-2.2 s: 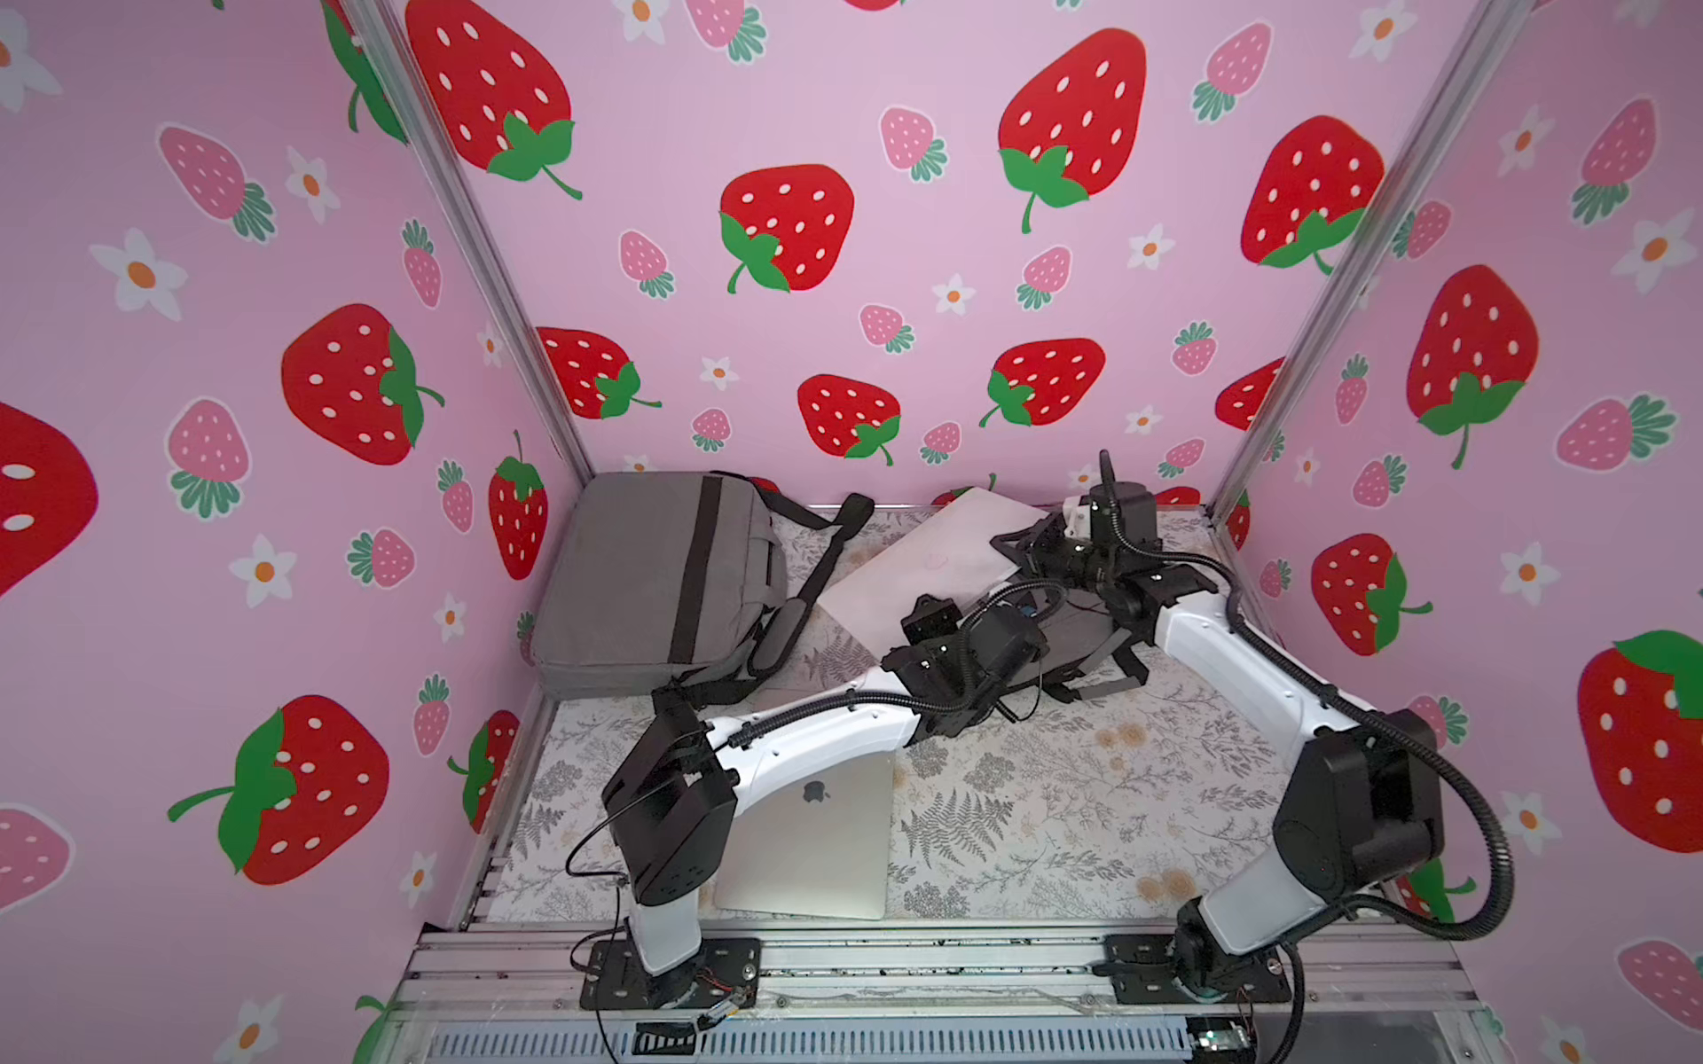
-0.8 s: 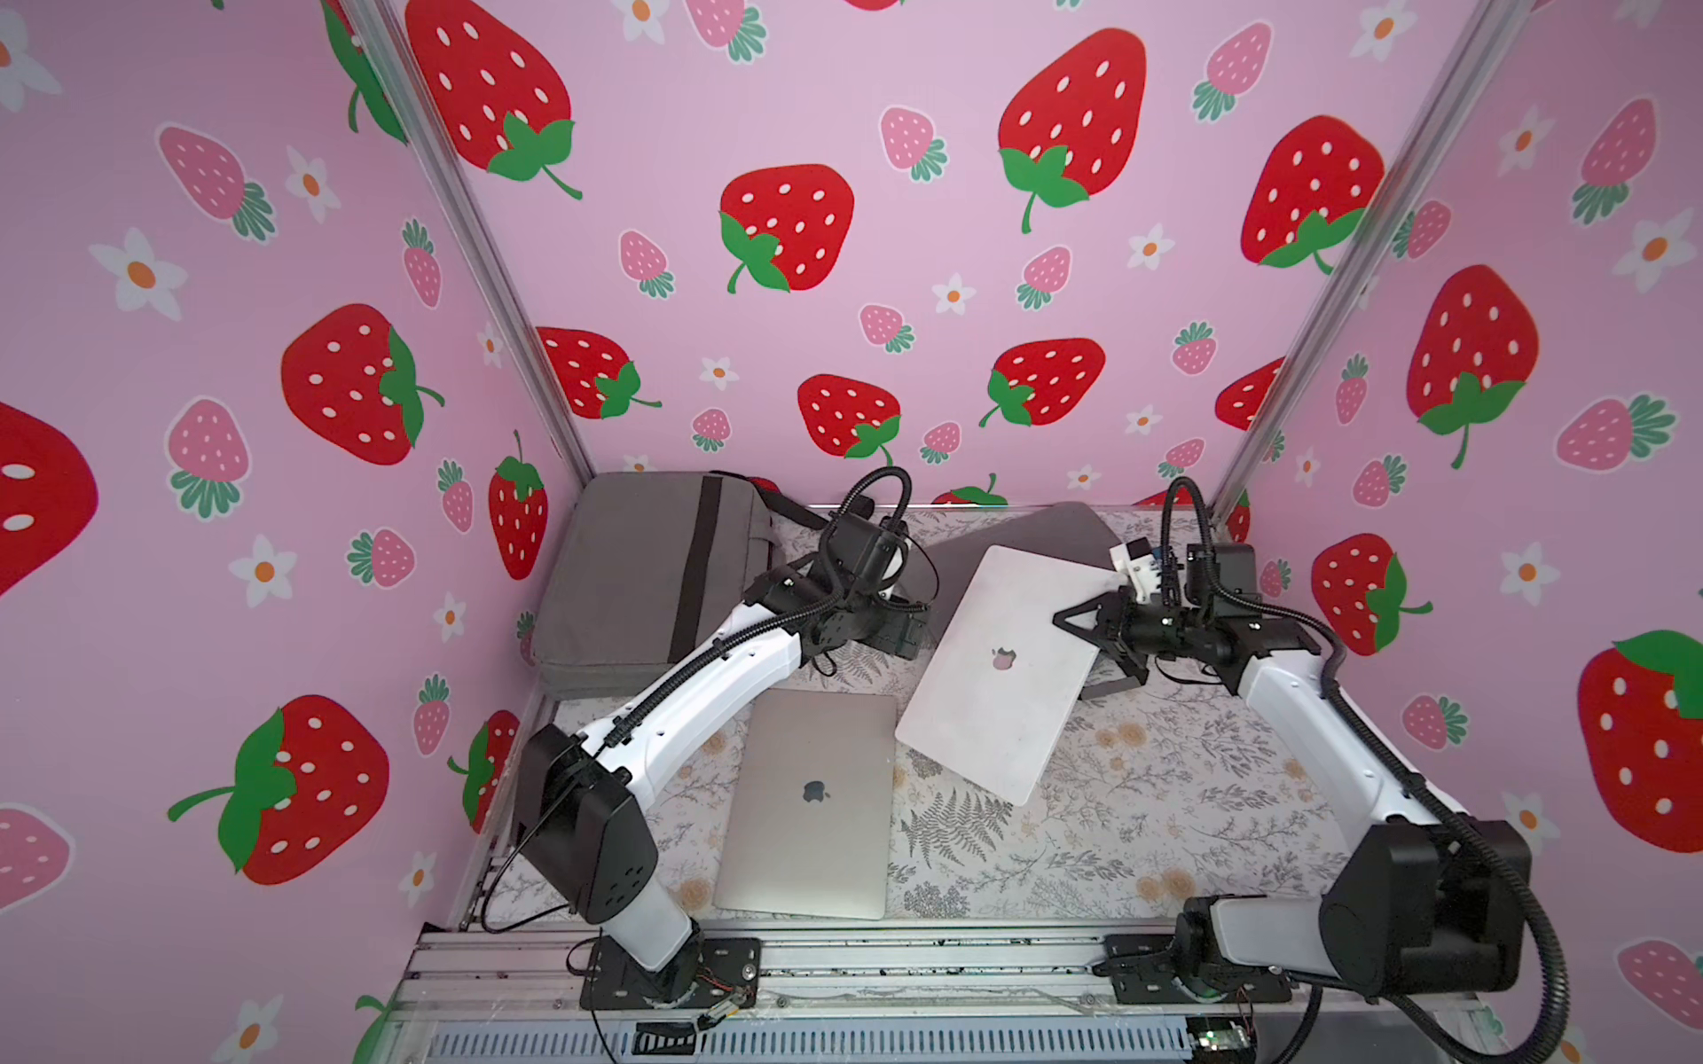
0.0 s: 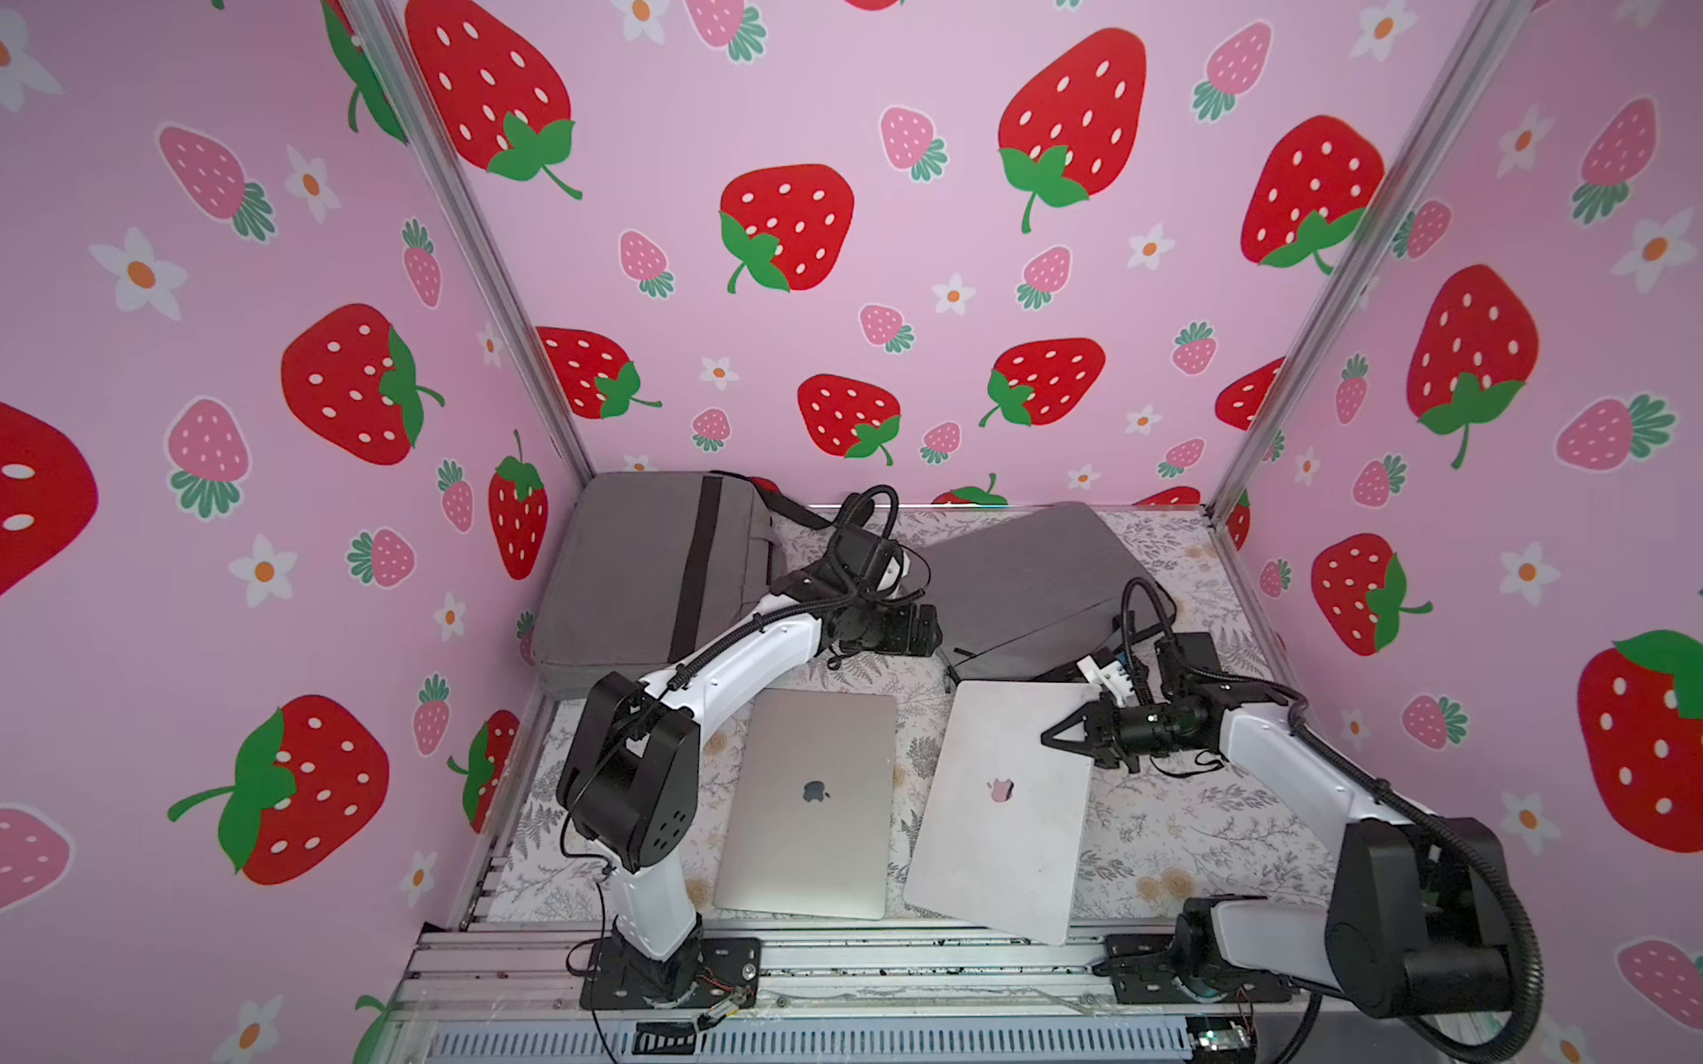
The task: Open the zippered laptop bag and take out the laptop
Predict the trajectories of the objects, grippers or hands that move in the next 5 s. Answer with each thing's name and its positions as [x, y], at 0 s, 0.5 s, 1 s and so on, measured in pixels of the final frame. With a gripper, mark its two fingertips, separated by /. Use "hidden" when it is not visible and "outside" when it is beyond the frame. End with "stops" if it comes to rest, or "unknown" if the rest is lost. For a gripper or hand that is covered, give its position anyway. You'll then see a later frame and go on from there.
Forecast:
robot's left gripper: [886, 639]/[939, 639] [891, 651]/[942, 650] [904, 649]/[953, 645] [914, 649]/[962, 644] [922, 639]/[967, 634] [923, 644]/[966, 638] [929, 636]/[972, 629] [933, 652]/[970, 641] [953, 642]/[963, 638] [950, 631]/[952, 630] [942, 627]/[945, 625]
robot's right gripper: [1043, 740]/[1046, 744] [1030, 753]/[1034, 758] [1018, 746]/[1020, 751] [1011, 738]/[1014, 743] [999, 743]/[1002, 747] [996, 745]/[1004, 753] [999, 743]/[1020, 759] [1009, 749]/[1034, 764] [1023, 748]/[1052, 762] [1036, 706]/[1071, 716] [1026, 675]/[1059, 697]

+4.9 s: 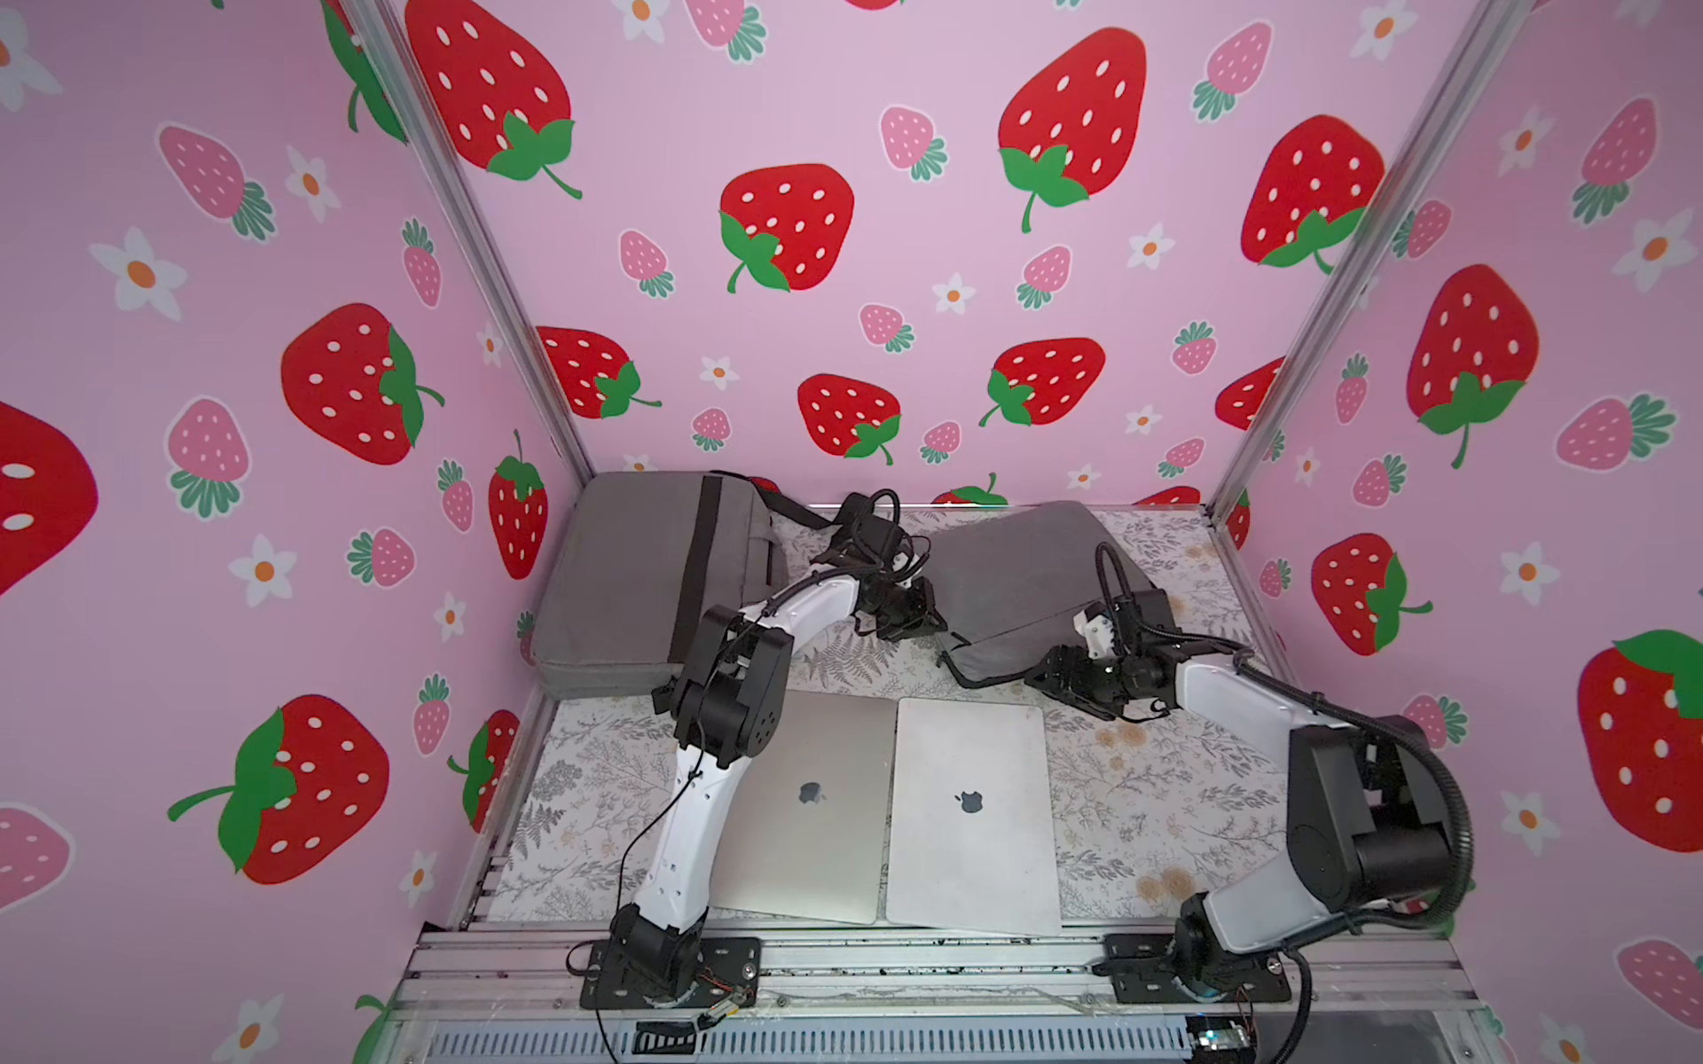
grey zippered laptop bag: [1027, 588] [1017, 593] [997, 587] [982, 589] [977, 596] [971, 604] [974, 601] [977, 598] [981, 598] stops
robot's left gripper: [944, 629]/[946, 627] [939, 638]/[941, 637] [931, 639]/[934, 638] [930, 665]/[932, 663] [945, 682]/[947, 680] [957, 684]/[958, 683] [961, 689]/[962, 687] [973, 679]/[974, 678] stops
robot's right gripper: [1028, 680]/[1062, 698] [1019, 654]/[1044, 681] [1023, 647]/[1030, 656] [1013, 636]/[1021, 644] [1006, 634]/[1025, 649] [1039, 617]/[1070, 627] [1011, 690]/[1042, 689] [992, 719]/[1020, 714] [986, 713]/[1010, 710] [997, 707]/[1003, 707] [1009, 706]/[1010, 706]

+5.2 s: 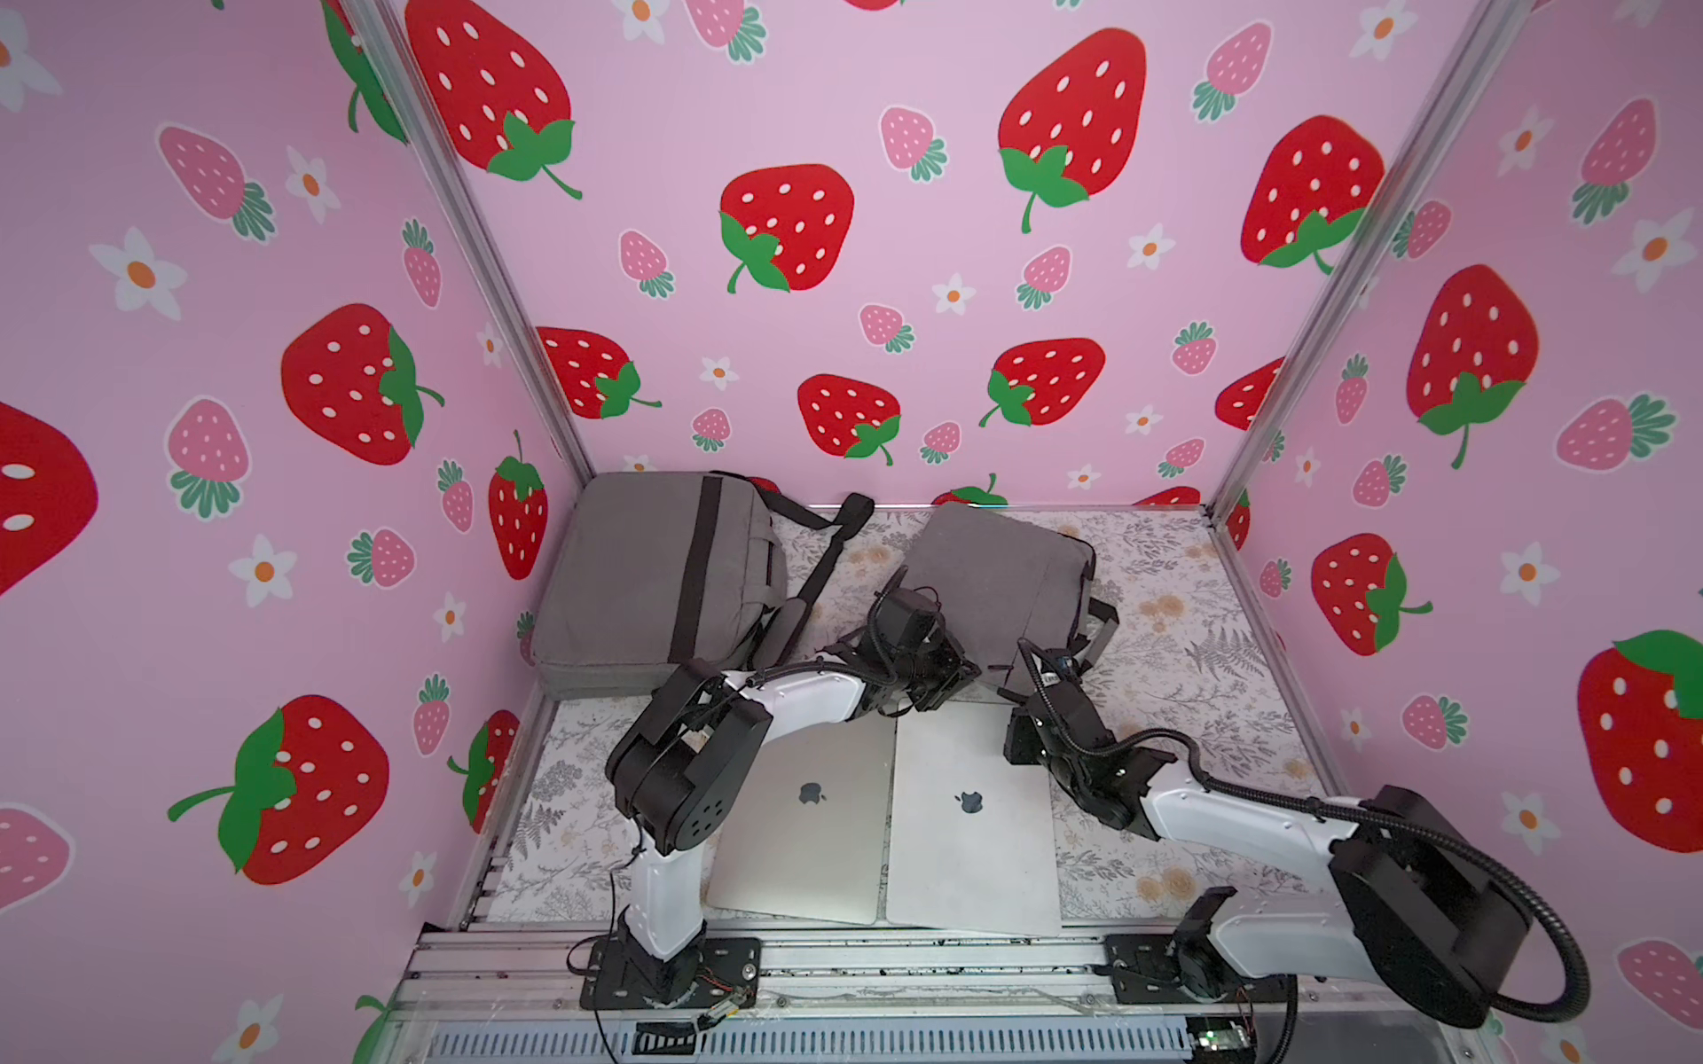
robot's left gripper: [976, 672]/[978, 670] [971, 666]/[972, 665] [962, 663]/[964, 662] [954, 658]/[956, 657] [946, 656]/[948, 655] [936, 651]/[937, 649] [932, 645]/[933, 644] [927, 644]/[929, 643] [914, 651]/[915, 650] stops
robot's right gripper: [1018, 712]/[1019, 712] [1042, 710]/[1044, 710] [1043, 707]/[1044, 707] [1036, 702]/[1038, 702] [1034, 694]/[1060, 697] [1024, 665]/[1050, 679] [1003, 656]/[1023, 675] [995, 655]/[1004, 664] [993, 674]/[1010, 683] [974, 708]/[996, 702] [954, 700]/[971, 691]

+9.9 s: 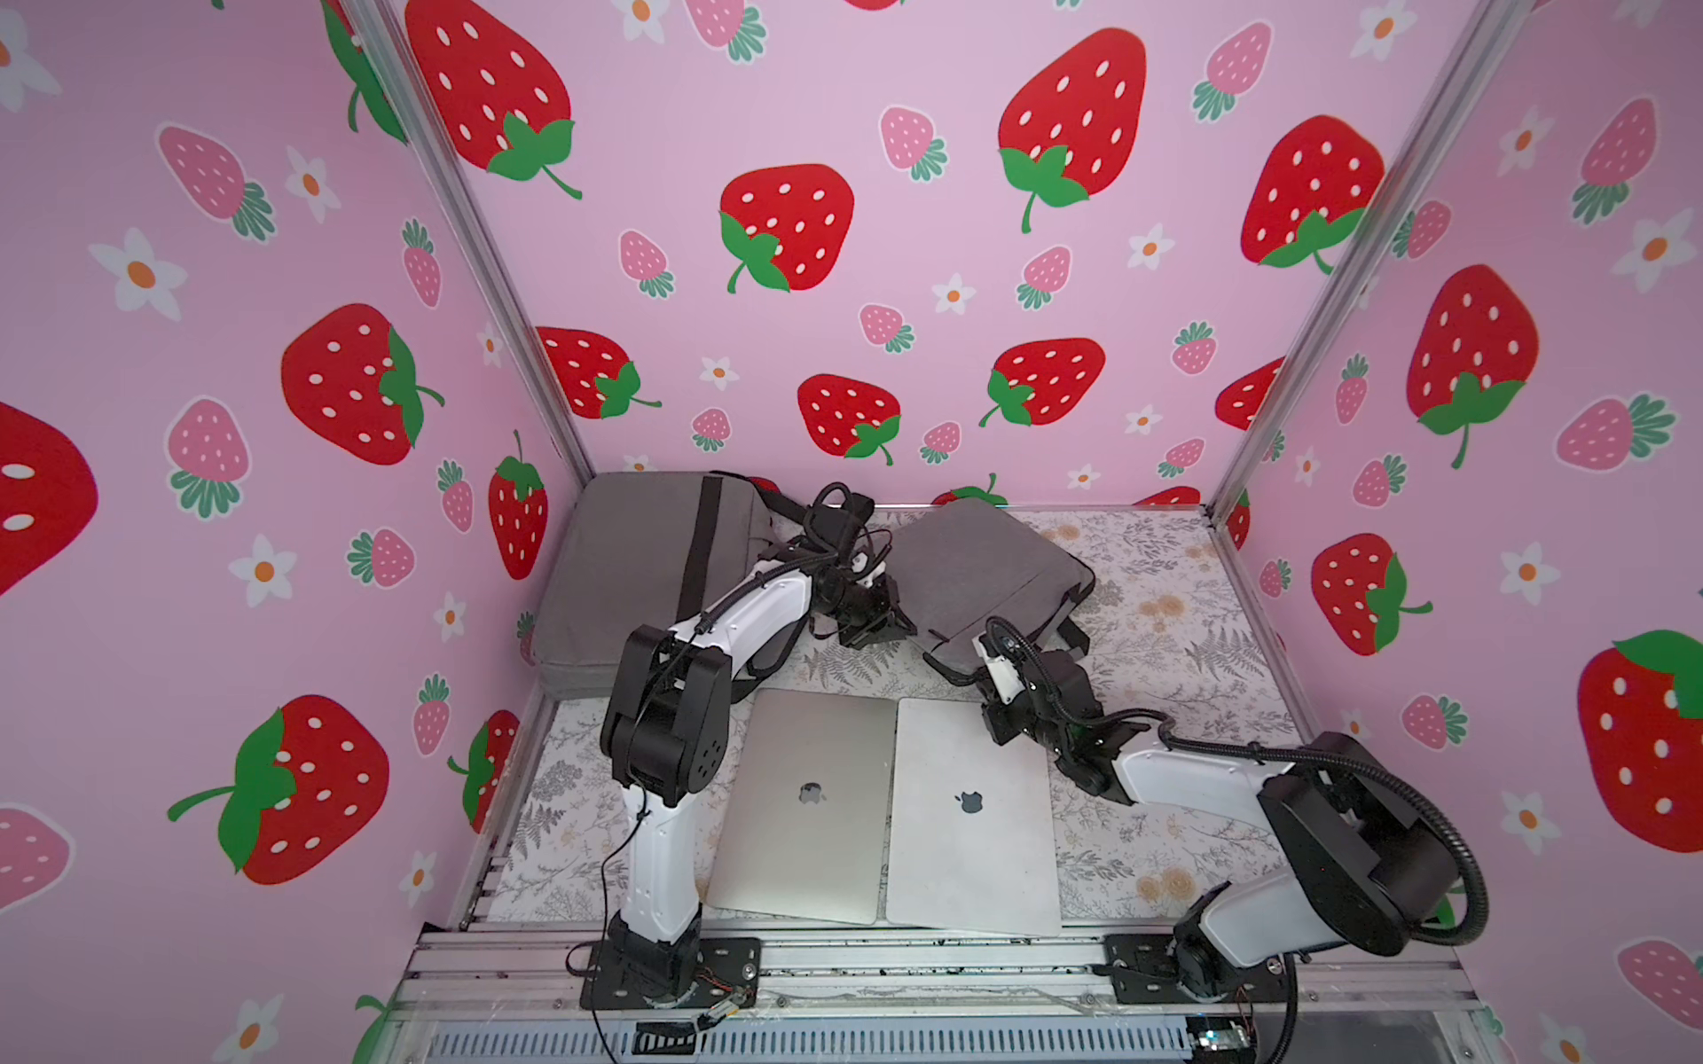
grey zippered laptop bag: [985, 588] [985, 588] [982, 591] [969, 604] [960, 617] [955, 626] [954, 629] [946, 632] stops
robot's left gripper: [915, 634]/[917, 633] [916, 628]/[918, 627] [915, 635]/[917, 634] [901, 652]/[903, 651] [884, 673]/[886, 672] [871, 686]/[873, 685] [864, 697]/[875, 692] [899, 657]/[922, 656] [943, 680]/[977, 695] [952, 700]/[985, 723] [954, 702]/[965, 711]
robot's right gripper: [976, 683]/[981, 680] [986, 682]/[987, 681] [1001, 681]/[1002, 680] [1023, 673]/[1024, 673] [1060, 642]/[1061, 642] [1075, 615]/[1076, 615] [1073, 610]/[1078, 612] [1079, 595]/[1118, 601] [1085, 624]/[1134, 636] [1085, 676]/[1132, 690] [1087, 688]/[1131, 705]

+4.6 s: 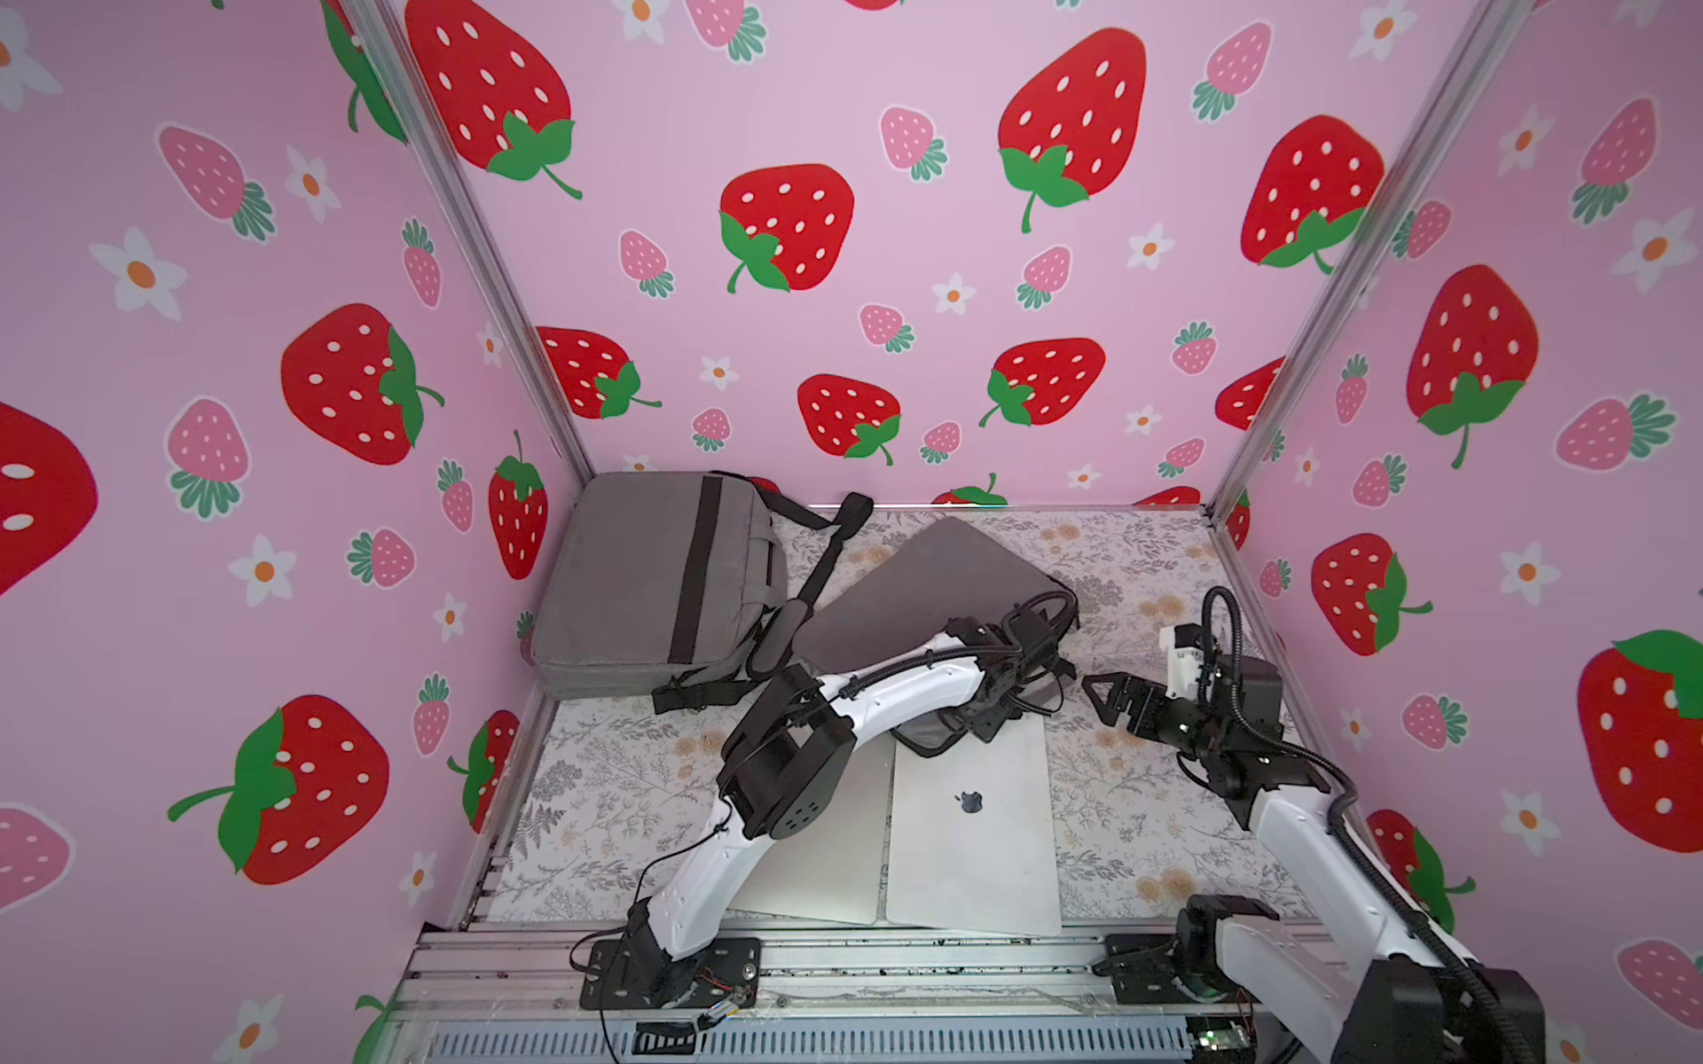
grey zippered laptop bag: [934, 633] [934, 633] [934, 628] [935, 621] [936, 614] [937, 610] [931, 609] [916, 601] [904, 596] stops
silver laptop: hidden hidden hidden hidden hidden hidden hidden [1012, 643] [1054, 661] [1067, 672] [1062, 648]
robot's left gripper: [949, 699]/[981, 723] [956, 704]/[963, 709] [959, 689]/[959, 689] [974, 624]/[974, 624] [981, 621]/[981, 621] [989, 618]/[989, 618] [970, 642]/[970, 642] [960, 640]/[961, 640] [968, 634]/[971, 634] [972, 623]/[993, 622] [945, 585]/[980, 581]
robot's right gripper: [1086, 680]/[1132, 695] [1085, 691]/[1127, 709] [1074, 685]/[1101, 713] [1033, 636]/[1045, 658] [983, 621]/[992, 640] [958, 614]/[960, 624] [977, 626]/[979, 632] [1036, 649]/[1037, 655] [1104, 670]/[1106, 676] [1107, 688]/[1109, 693] [1098, 657]/[1099, 661]

